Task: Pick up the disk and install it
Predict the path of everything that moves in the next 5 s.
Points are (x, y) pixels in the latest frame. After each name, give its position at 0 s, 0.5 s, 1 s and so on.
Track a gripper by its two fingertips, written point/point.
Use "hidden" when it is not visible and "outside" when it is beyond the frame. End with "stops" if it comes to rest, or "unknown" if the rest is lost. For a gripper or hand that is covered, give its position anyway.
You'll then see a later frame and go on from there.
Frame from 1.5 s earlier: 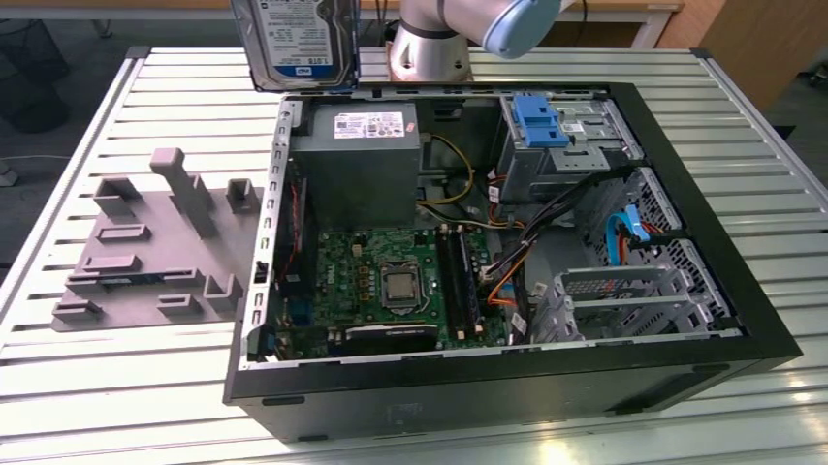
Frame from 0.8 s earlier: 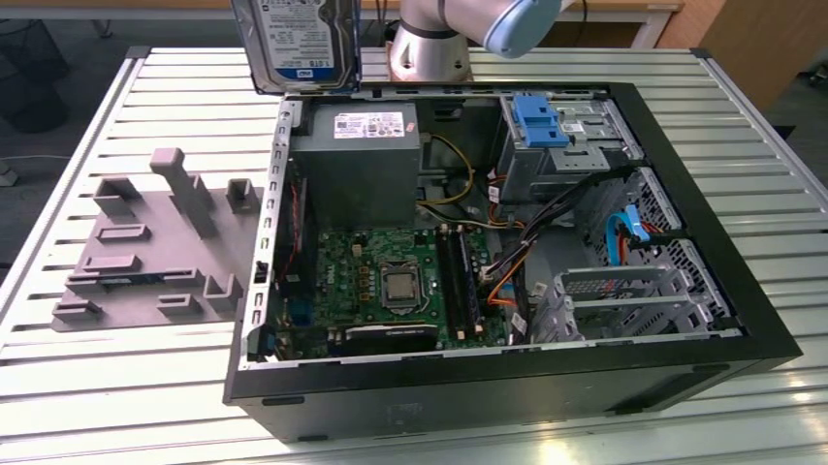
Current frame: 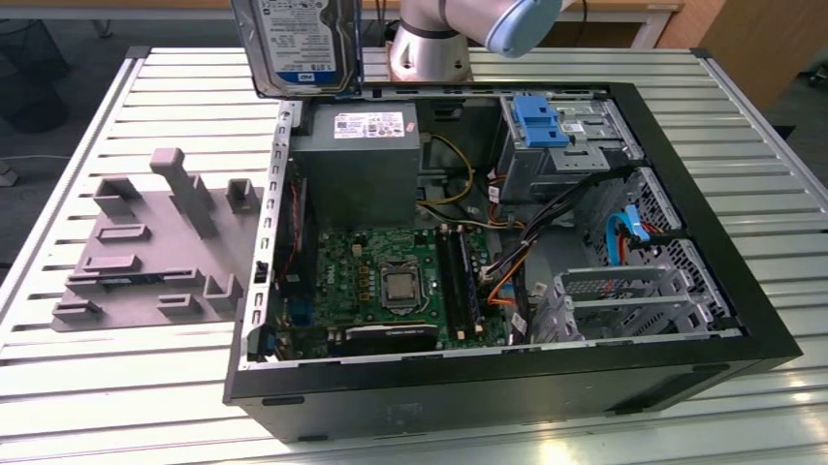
hard disk in blue caddy: (295, 15) (302, 15) (309, 15) (315, 15) (321, 15) (326, 15) (330, 15) (335, 15) (339, 15) (343, 15) (347, 15)

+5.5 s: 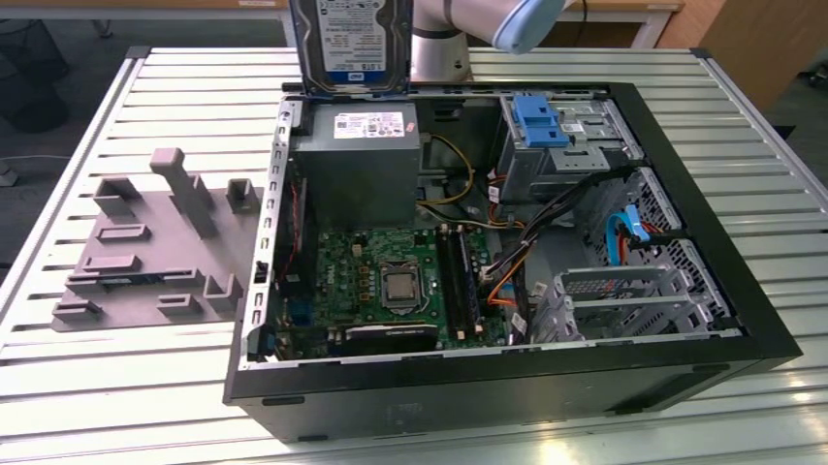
hard disk in blue caddy: (351, 15) (356, 15) (362, 15) (367, 15) (372, 15) (377, 15) (382, 15) stops

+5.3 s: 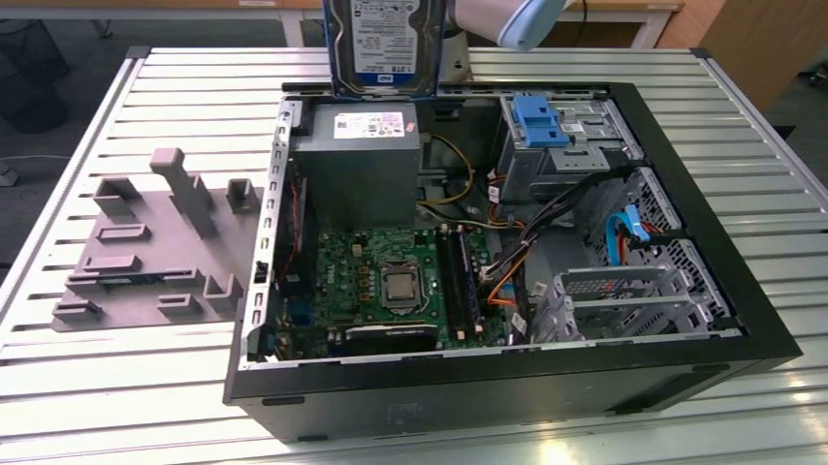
hard disk in blue caddy: (384, 17) (384, 19) (385, 22) (386, 24) (386, 26) (386, 29) (386, 32) (386, 36) (387, 39) stops
gripper: outside outside outside outside outside/(348, 3) outside/(348, 6) outside/(348, 10) outside/(348, 14) (349, 1)/(348, 17) stops

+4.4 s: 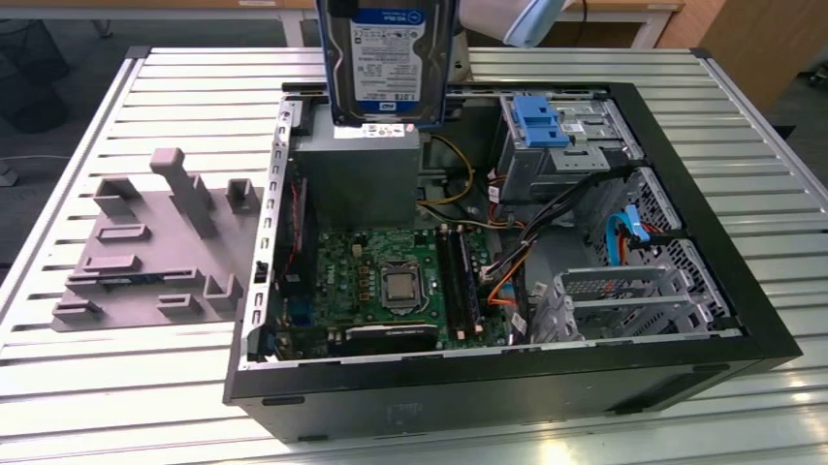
hard disk in blue caddy: (387, 41) (387, 43) (388, 45) (388, 46) (388, 49) (388, 50) (388, 52) (389, 54) (389, 57) stops
gripper: (349, 2)/(348, 19) (349, 4)/(348, 21) (349, 6)/(348, 23) (349, 7)/(348, 24) (349, 9)/(348, 26) (349, 11)/(348, 28) (349, 13)/(348, 30) (349, 15)/(348, 33) (349, 17)/(348, 35) stops

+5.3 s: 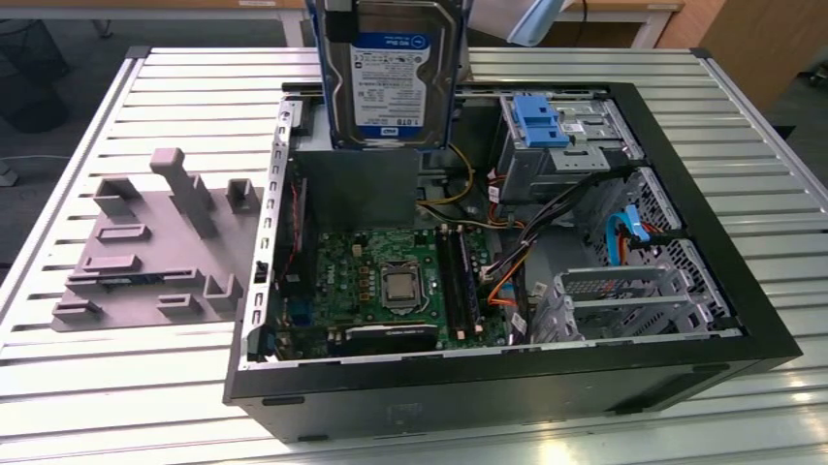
hard disk in blue caddy: (389, 65) (390, 68) (391, 71) (391, 76) (391, 79) (391, 81) (392, 83) (396, 84) (411, 83) (423, 83) (432, 83)
gripper: (350, 24)/(348, 43) (350, 28)/(348, 47) (350, 31)/(348, 51) (350, 35)/(348, 55) (350, 37)/(348, 58) (350, 40)/(348, 61) (350, 42)/(348, 63) (355, 43)/(353, 63) (369, 42)/(368, 63) (380, 42)/(380, 63) (393, 42)/(393, 63)

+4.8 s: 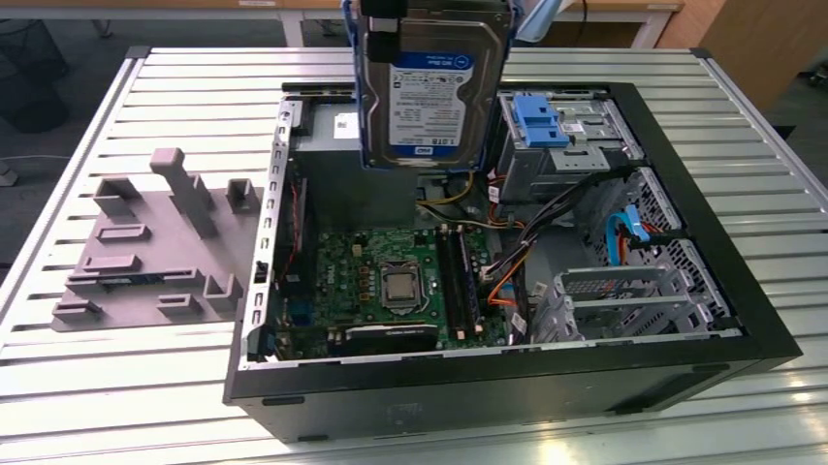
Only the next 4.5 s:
hard disk in blue caddy: (430, 83) (435, 83) (442, 83) (451, 83) (459, 83) (461, 83) (462, 83) (463, 86) (465, 97) (468, 114)
gripper: (388, 42)/(388, 63) (397, 42)/(397, 63) (400, 42)/(400, 62) (410, 42)/(411, 62) (418, 42)/(419, 62) (421, 42)/(422, 62) (421, 42)/(422, 62) (421, 44)/(423, 65) (423, 53)/(425, 74) (426, 71)/(428, 94)

